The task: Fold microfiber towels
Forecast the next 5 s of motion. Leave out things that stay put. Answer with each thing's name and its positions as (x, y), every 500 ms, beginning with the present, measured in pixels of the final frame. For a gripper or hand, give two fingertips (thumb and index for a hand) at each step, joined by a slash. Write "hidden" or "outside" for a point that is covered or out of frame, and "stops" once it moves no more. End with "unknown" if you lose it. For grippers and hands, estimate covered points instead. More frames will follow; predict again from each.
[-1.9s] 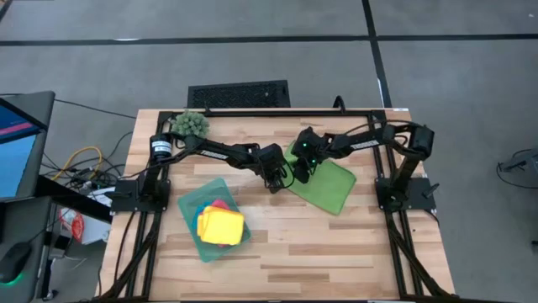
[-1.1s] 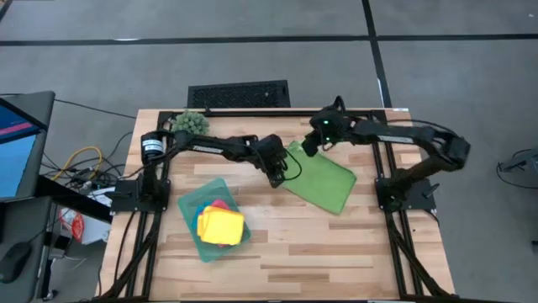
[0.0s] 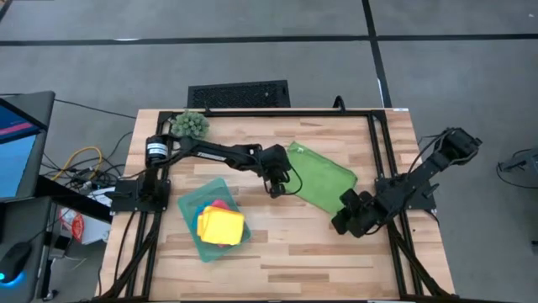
green microfiber towel: (316, 178) (319, 181) (319, 182) (319, 182) (317, 184) (311, 194) (312, 190) stops
robot's left gripper: (286, 181)/(286, 181) (282, 179)/(282, 179) (279, 180)/(276, 187) (279, 178)/(276, 186) (275, 183)/(275, 184) (264, 199)/(264, 199) (274, 184)/(274, 184) (277, 170)/(277, 170) (274, 174)/(274, 174) (280, 168)/(281, 171) (291, 171)/(292, 179)
robot's right gripper: (338, 213)/(339, 213) (336, 220)/(337, 219) (336, 224)/(340, 217) (337, 221)/(342, 213) (342, 221)/(343, 217) (336, 227)/(336, 226) (342, 217)/(343, 216) (345, 198)/(346, 197) (345, 195)/(347, 194) (347, 195)/(352, 190) (336, 196)/(342, 191)

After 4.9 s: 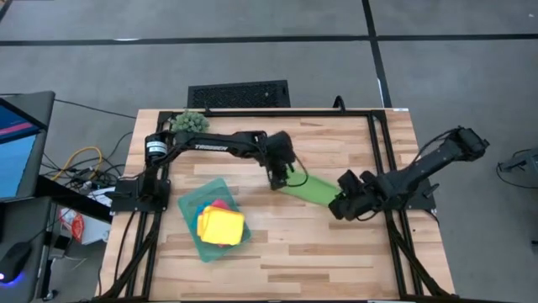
green microfiber towel: (309, 189) (309, 189) (310, 189) (310, 190) (311, 190) (310, 190) (310, 190) (303, 189) (300, 189) (298, 189) (292, 187)
robot's left gripper: (285, 169)/(286, 177) (299, 177)/(299, 178) (292, 183)/(292, 184) (300, 181)/(300, 181) (311, 184)/(311, 184) (306, 183)/(306, 183) (306, 188)/(306, 188) (307, 190)/(307, 190) (280, 182)/(280, 182) (270, 186)/(270, 186) (276, 186)/(276, 186)
robot's right gripper: (336, 196)/(342, 190) (344, 195)/(349, 192) (347, 192)/(352, 191) (345, 199)/(351, 199) (343, 200)/(355, 201) (340, 199)/(350, 200) (340, 200)/(341, 200) (318, 190)/(319, 190) (313, 189)/(315, 189) (310, 190)/(311, 189) (292, 186)/(293, 185)

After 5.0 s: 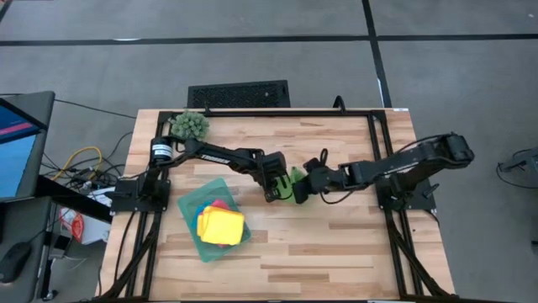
robot's left gripper: (276, 186)/(276, 186) (277, 186)/(277, 186) (277, 187)/(277, 187) (277, 190)/(277, 190) (279, 190)/(279, 190) (279, 189)/(279, 189) (281, 186)/(281, 186) (279, 184)/(279, 184) (286, 181)/(286, 181) (279, 194)/(279, 194) (271, 189)/(271, 189)
robot's right gripper: (293, 185)/(294, 185) (283, 187)/(284, 186) (282, 185)/(287, 181) (290, 191)/(296, 186) (298, 193)/(303, 189) (303, 187)/(308, 183) (308, 195)/(312, 192) (305, 196)/(309, 194) (303, 194)/(307, 191) (307, 196)/(311, 193) (308, 196)/(312, 193)

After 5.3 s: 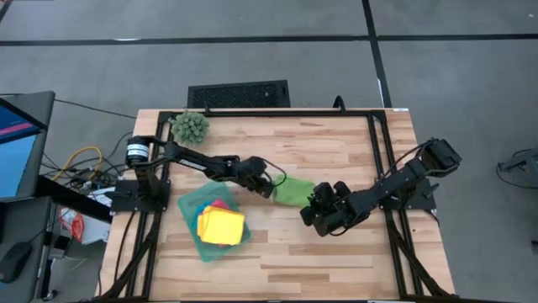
robot's left gripper: (269, 188)/(269, 188) (274, 184)/(277, 183) (278, 182)/(282, 180) (276, 185)/(280, 183) (282, 182)/(282, 182) (279, 181)/(280, 181) (281, 177)/(281, 177) (278, 173)/(283, 175) (280, 159)/(284, 161) (283, 194)/(283, 194) (281, 192)/(282, 192)
robot's right gripper: (308, 197)/(312, 194) (308, 200)/(312, 197) (309, 200)/(313, 197) (309, 200)/(313, 197) (309, 200)/(313, 197) (309, 197)/(313, 194) (305, 191)/(309, 189) (305, 187)/(309, 185) (305, 186)/(309, 183) (304, 189)/(308, 187) (300, 197)/(304, 195)

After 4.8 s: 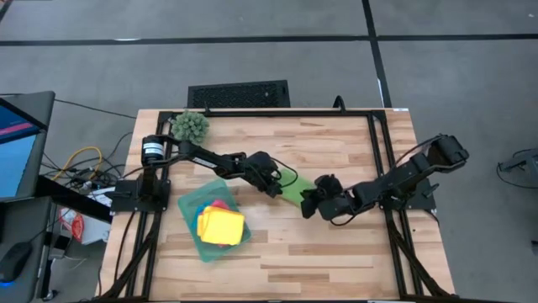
green microfiber towel: (293, 189) (293, 189) (293, 189) (294, 189) (294, 189) (291, 189) (255, 201) (224, 216) (215, 224) stops
robot's left gripper: (281, 192)/(282, 192) (282, 191)/(282, 191) (284, 186)/(285, 186) (266, 174)/(266, 174) (247, 173)/(248, 173) (244, 187)/(244, 187) (229, 197)/(229, 197) (209, 189)/(209, 189) (202, 180)/(203, 181) stops
robot's right gripper: (301, 193)/(305, 190) (300, 201)/(303, 199) (305, 181)/(309, 176) (290, 177)/(295, 163) (293, 188)/(297, 177) (289, 185)/(289, 184) (258, 192)/(259, 192) (224, 215)/(225, 214) (217, 221)/(218, 219) (216, 206)/(224, 200) (242, 185)/(241, 172)

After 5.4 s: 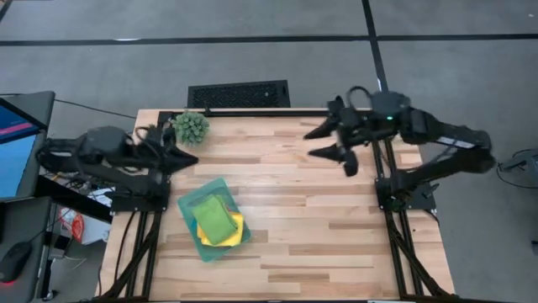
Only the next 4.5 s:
human hand: outside outside outside outside outside outside (0, 274)/(22, 254) (0, 266)/(12, 253) stops
robot's left gripper: (202, 161)/(202, 162) (177, 162)/(177, 163) (205, 186)/(205, 187) (210, 182)/(209, 183) stops
robot's right gripper: (306, 158)/(302, 142) (347, 161)/(342, 149) (348, 170)/(343, 158) (340, 178)/(337, 166) stops

